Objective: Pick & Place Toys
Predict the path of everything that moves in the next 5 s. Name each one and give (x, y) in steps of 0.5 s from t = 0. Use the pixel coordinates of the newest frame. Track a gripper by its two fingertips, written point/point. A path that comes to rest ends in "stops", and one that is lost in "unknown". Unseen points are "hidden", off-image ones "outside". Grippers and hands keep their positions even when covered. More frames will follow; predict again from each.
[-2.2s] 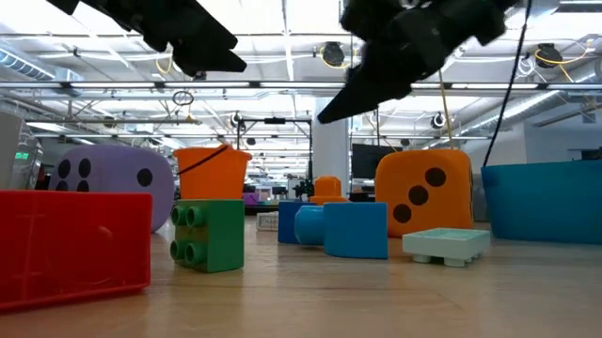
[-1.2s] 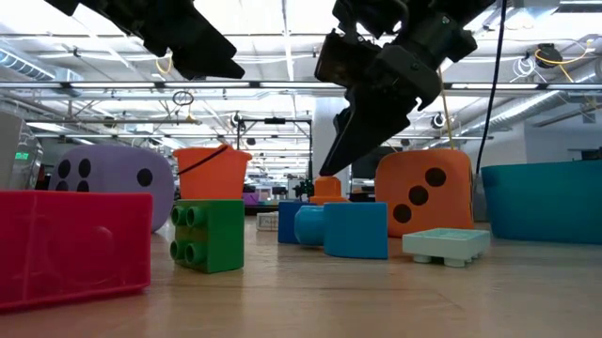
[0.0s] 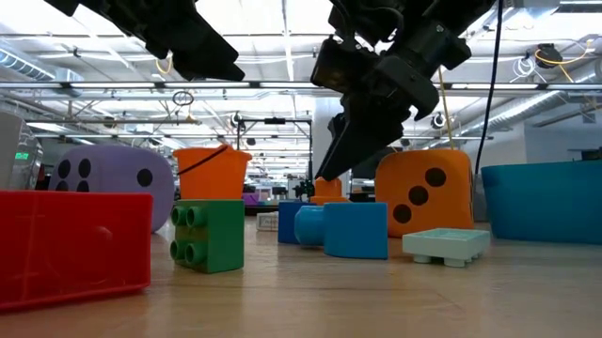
orange toy block: (328, 197) (322, 197) (326, 184) (345, 153) (363, 122) (391, 137) hidden hidden hidden hidden hidden
robot's right gripper: (327, 176)/(323, 179) (326, 200)/(321, 201) (323, 198)/(320, 198) (322, 142)/(319, 145) (352, 100)/(352, 100) (389, 124)/(392, 123) (413, 159)/(417, 159) (418, 171)/(422, 170) (421, 171)/(427, 169) (399, 159)/(407, 159) (349, 97)/(348, 107)

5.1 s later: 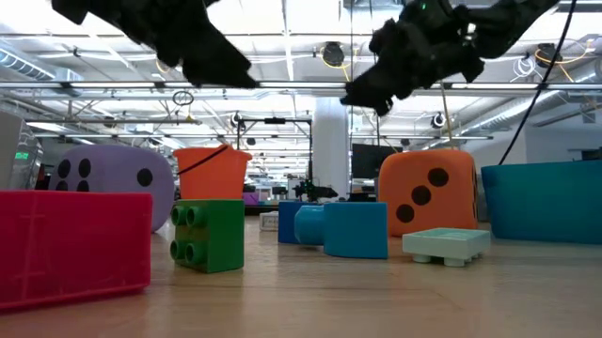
robot's left gripper: (258, 85)/(253, 67) (275, 117)/(273, 109) (284, 120)/(283, 109) (273, 121)/(270, 110) (195, 101)/(184, 83) (156, 93)/(158, 63) (153, 94)/(139, 67) (152, 105)/(135, 81) (180, 103)/(162, 82) (208, 90)/(192, 58) (171, 129)/(139, 111)
robot's right gripper: (347, 86)/(343, 97) (356, 88)/(352, 94) (362, 80)/(358, 87) (364, 87)/(359, 94) (366, 96)/(361, 103) stops

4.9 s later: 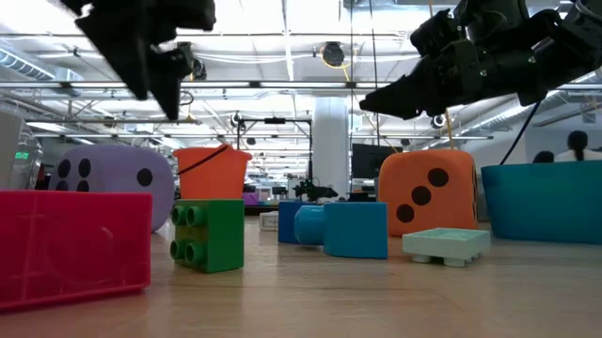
robot's left gripper: (175, 122)/(145, 104) (165, 136)/(134, 123) (156, 142)/(106, 130) (150, 163)/(86, 161) (157, 153)/(97, 151) (148, 150)/(87, 147) (156, 150)/(97, 147) (152, 160)/(89, 155) (162, 163)/(110, 157) (151, 166)/(99, 153) (169, 151)/(125, 140)

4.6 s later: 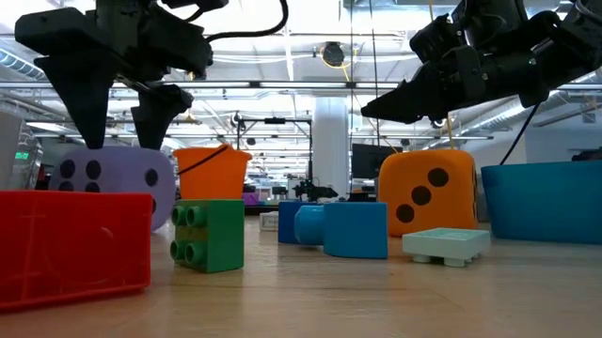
purple foam die: (114, 190) (119, 190) (119, 190) (118, 190) (116, 188) (116, 187) (105, 187) (118, 181) (133, 150) (72, 51) (0, 45)
robot's left gripper: (156, 165)/(105, 155) (172, 147)/(131, 134) (157, 150)/(123, 139) (151, 159)/(116, 150) (146, 169)/(109, 158) (151, 176)/(120, 158) (126, 185)/(107, 161) (129, 164)/(121, 148) (140, 118)/(135, 108) (89, 24)/(88, 17) outside

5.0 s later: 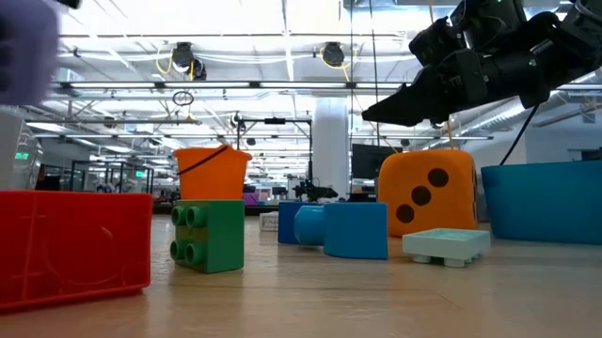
purple foam die: (0, 45) (0, 91) (0, 105) (0, 124) hidden hidden hidden hidden hidden hidden hidden
robot's left gripper: outside outside outside outside outside outside (156, 80)/(149, 48) outside (390, 48)/(398, 37) outside (309, 19)/(309, 7)
robot's right gripper: (369, 110)/(364, 115) (369, 110)/(364, 115) (369, 111)/(364, 115) (369, 111)/(364, 115) (370, 111)/(364, 115) (370, 111)/(364, 115) (367, 103)/(362, 108) (366, 96)/(361, 102) stops

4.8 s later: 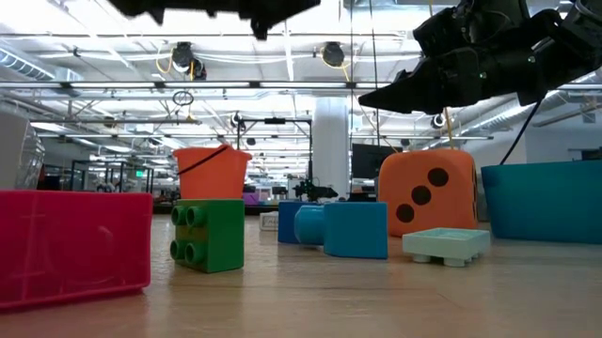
robot's left gripper: outside (298, 54)/(296, 43) (289, 57)/(281, 45) (291, 35)/(284, 22) (269, 19)/(257, 4) (257, 41)/(240, 27) (257, 49)/(239, 34) (269, 58)/(259, 46) (272, 51)/(263, 41) (270, 67)/(260, 57) (267, 71)/(257, 59)
robot's right gripper: (366, 98)/(360, 100) (366, 97)/(360, 100) (366, 97)/(360, 100) (364, 92)/(359, 94) (362, 75)/(358, 84) (335, 62)/(337, 74) (341, 73)/(341, 81) (357, 122)/(359, 124) (328, 126)/(330, 126) (359, 183)/(358, 179) (366, 190)/(361, 187)

